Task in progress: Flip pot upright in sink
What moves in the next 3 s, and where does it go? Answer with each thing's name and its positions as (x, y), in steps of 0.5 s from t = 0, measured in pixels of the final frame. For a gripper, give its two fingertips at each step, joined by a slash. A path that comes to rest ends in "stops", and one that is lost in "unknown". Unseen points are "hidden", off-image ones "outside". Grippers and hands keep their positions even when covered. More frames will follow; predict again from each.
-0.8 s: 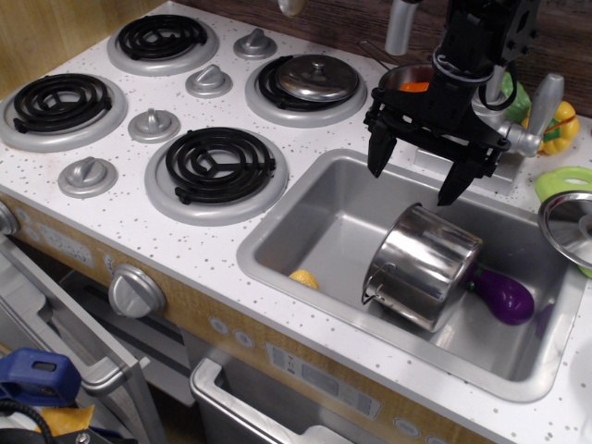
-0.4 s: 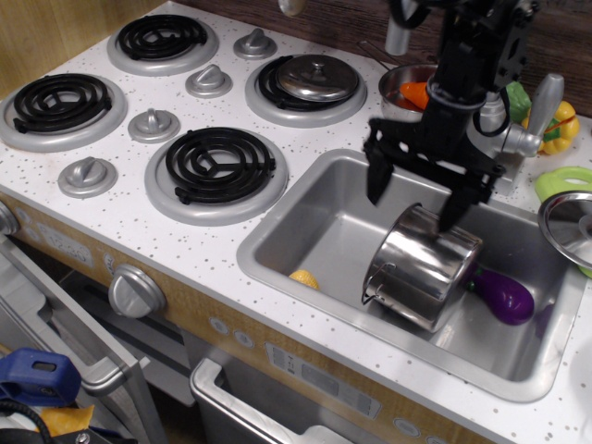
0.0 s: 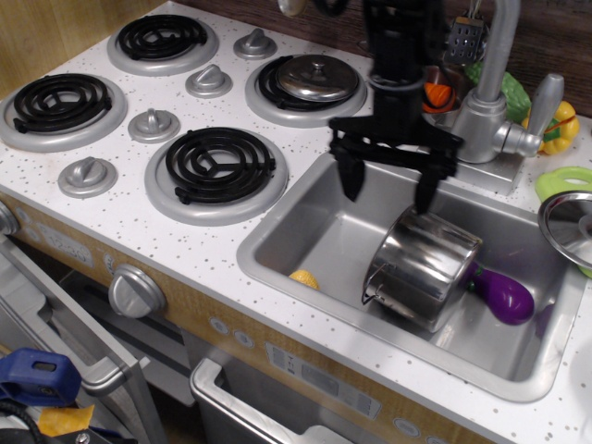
stainless steel pot: (423, 267) (423, 267) (423, 267) (431, 268) (445, 268) (456, 270) (473, 277)
black robot gripper: (352, 200)/(421, 214) (359, 209)/(426, 216) (365, 219)/(432, 219) (384, 224)/(450, 216) (411, 226)/(477, 209) (443, 237)/(511, 217) (475, 247)/(540, 227)

